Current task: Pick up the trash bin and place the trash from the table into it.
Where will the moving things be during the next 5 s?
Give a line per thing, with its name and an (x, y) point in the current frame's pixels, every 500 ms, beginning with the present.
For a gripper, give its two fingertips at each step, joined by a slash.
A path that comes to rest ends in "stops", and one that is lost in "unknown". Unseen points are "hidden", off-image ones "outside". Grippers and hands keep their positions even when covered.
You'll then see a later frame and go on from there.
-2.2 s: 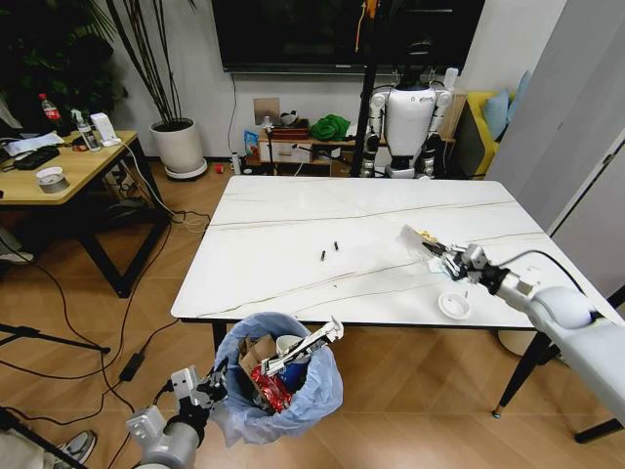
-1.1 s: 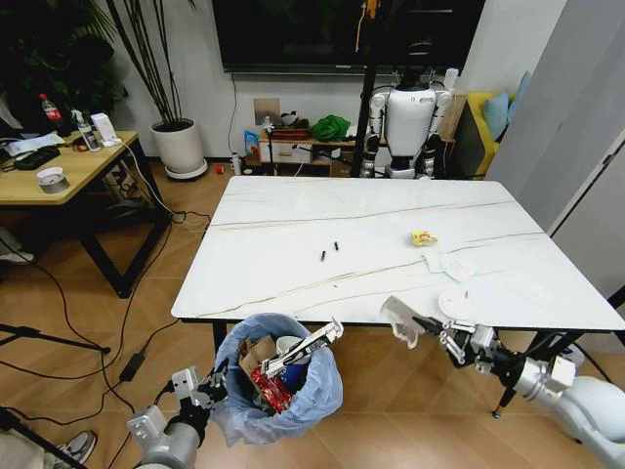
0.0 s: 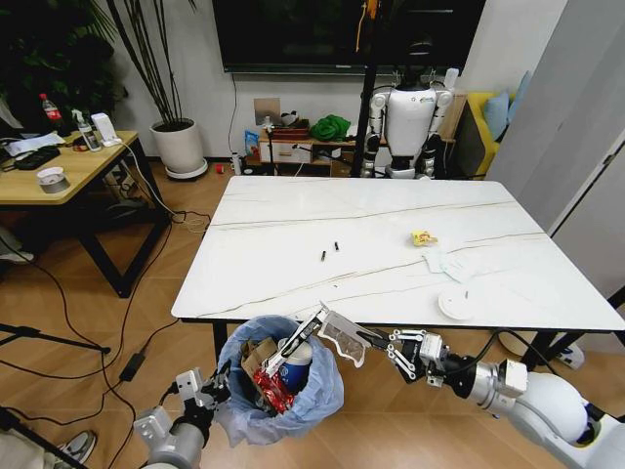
trash bin with blue liner: (279, 380) (278, 379) (277, 379) (276, 384) (278, 384) (280, 385) (281, 385) (282, 384) (283, 386) (285, 389) (288, 395)
clear plastic package with white label: (344, 337) (340, 342) (342, 332) (322, 321) (304, 352) (286, 382) (282, 379) (291, 384) (293, 394) (289, 402) (289, 413)
long narrow black-and-white box: (295, 342) (281, 344) (281, 346) (280, 350) (284, 349) (288, 348) (289, 348) (288, 348) (290, 349) (294, 352) (296, 357)
robot's left gripper: (229, 364)/(230, 364) (229, 363)/(229, 363) (228, 363)/(228, 363) (228, 368)/(228, 368) (230, 368)/(230, 368) (231, 369)/(231, 369) (232, 370)/(232, 370) (232, 367)/(232, 367) (234, 366)/(234, 366) (237, 370)/(237, 370) (241, 380)/(241, 380)
robot's right gripper: (362, 333)/(362, 334) (356, 338)/(356, 338) (359, 328)/(359, 329) (340, 317)/(340, 317) (322, 366)/(322, 366) (309, 374)/(309, 374) (300, 368)/(300, 368) (311, 377)/(311, 377) (312, 381)/(312, 382) (308, 384)/(308, 386) (309, 371)/(306, 404)

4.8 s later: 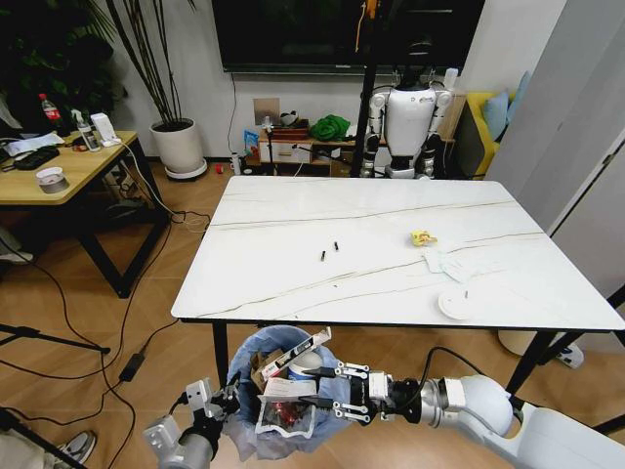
trash bin with blue liner: (287, 393) (288, 398) (290, 399) (287, 403) (282, 404) (280, 403) (278, 403) (270, 407) stops
clear plastic package with white label: (288, 407) (289, 418) (287, 420) (284, 424) (280, 426) (278, 426) (275, 425) (269, 430) stops
long narrow black-and-white box: (296, 355) (297, 358) (296, 358) (295, 361) (292, 364) (291, 364) (288, 363) (283, 370) stops
robot's left gripper: (239, 376)/(239, 376) (240, 383)/(240, 383) (239, 384)/(240, 384) (236, 390)/(236, 390) (231, 390)/(231, 390) (231, 388)/(231, 388) (228, 388)/(228, 388) (220, 395)/(220, 395) stops
robot's right gripper: (308, 377)/(306, 398) (312, 365)/(306, 416) (323, 364)/(318, 421) (351, 322)/(340, 367) (404, 265)/(380, 282) (402, 252)/(378, 264) (394, 249)/(369, 260) (378, 249)/(354, 260) (357, 243)/(333, 252) (344, 237)/(321, 246) (355, 238)/(333, 247)

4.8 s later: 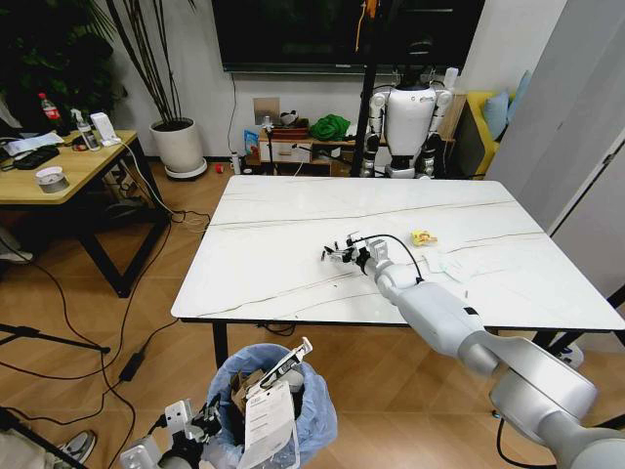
small black battery: (336, 246) (336, 246) (336, 246) (336, 246) (337, 246) (337, 246) (333, 254) (329, 266) (324, 278) (290, 326) (266, 361)
robot's right gripper: (352, 238)/(329, 247) (356, 239)/(333, 249) (356, 241)/(334, 251) (354, 243)/(332, 252) (347, 246)/(335, 251) (343, 255)/(343, 255) (334, 242)/(334, 242) (348, 242)/(348, 242) (340, 269)/(340, 269) (304, 353)/(304, 354) (281, 365)/(281, 365)

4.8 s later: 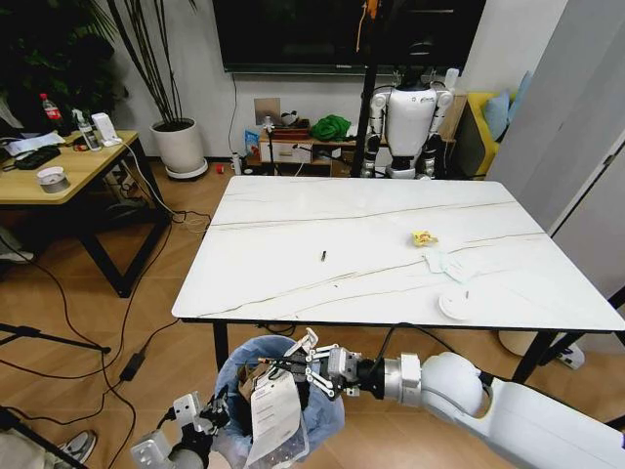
small black battery: (323, 256) (323, 256) (323, 256) (323, 256) (323, 256) (323, 256) (323, 256) (322, 256) (327, 253) (337, 249) (325, 262)
robot's right gripper: (281, 364)/(281, 365) (283, 364)/(280, 377) (321, 285)/(306, 311) (352, 253)/(326, 263) (340, 259)/(314, 267) (340, 251)/(316, 258) (340, 254)/(317, 261) (330, 259)/(320, 262) (325, 265)/(325, 265) (347, 252)/(347, 253) (330, 261)/(330, 262)

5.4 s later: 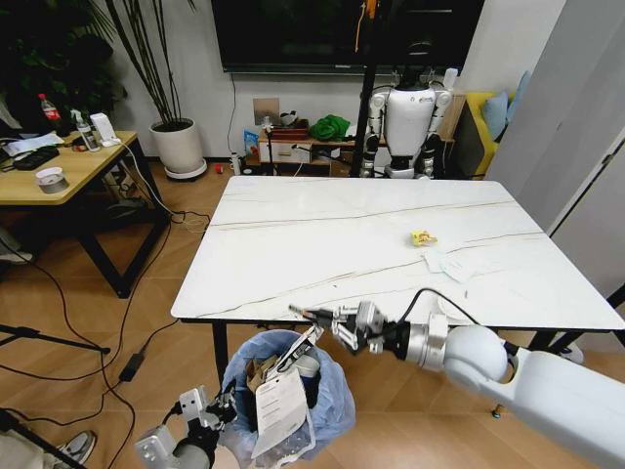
round white cup lid: (454, 305) (454, 305) (454, 305) (454, 305) (454, 305) (454, 305) (454, 305) (454, 305) (453, 305) (436, 297) (391, 281)
robot's right gripper: (309, 317)/(309, 317) (311, 346)/(311, 347) (313, 333)/(308, 357) (388, 260)/(368, 285) (455, 274)/(431, 291) (452, 294)/(429, 312) (456, 304)/(435, 321) (450, 308)/(436, 320) (446, 313)/(444, 315) (432, 306)/(432, 306) (377, 292)/(377, 292)

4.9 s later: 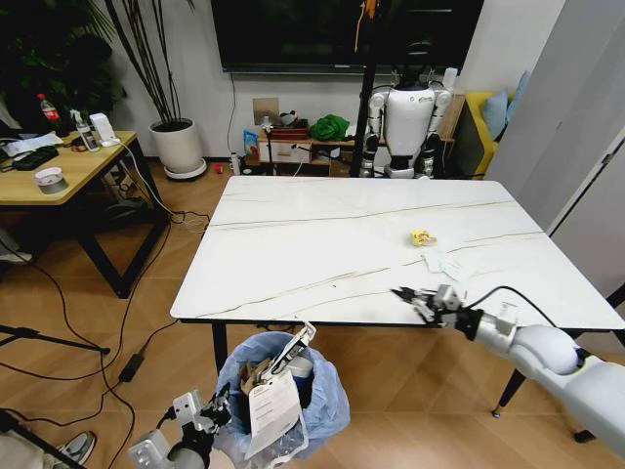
round white cup lid: (401, 278) (351, 291) (328, 320) (301, 337) (277, 345) (264, 382) (259, 392) (253, 392) stops
long narrow black-and-white box: (288, 352) (288, 352) (291, 354) (292, 355) (293, 353) (292, 352) (283, 350) (279, 348) stops
robot's right gripper: (389, 291)/(389, 291) (345, 302)/(345, 302) (328, 352)/(328, 352) (302, 358)/(302, 358) (268, 365)/(268, 365) (278, 362)/(275, 382) (328, 303)/(316, 344) (453, 262)/(424, 281) (496, 291)/(460, 302) (477, 316)/(444, 328) (474, 325)/(442, 338)

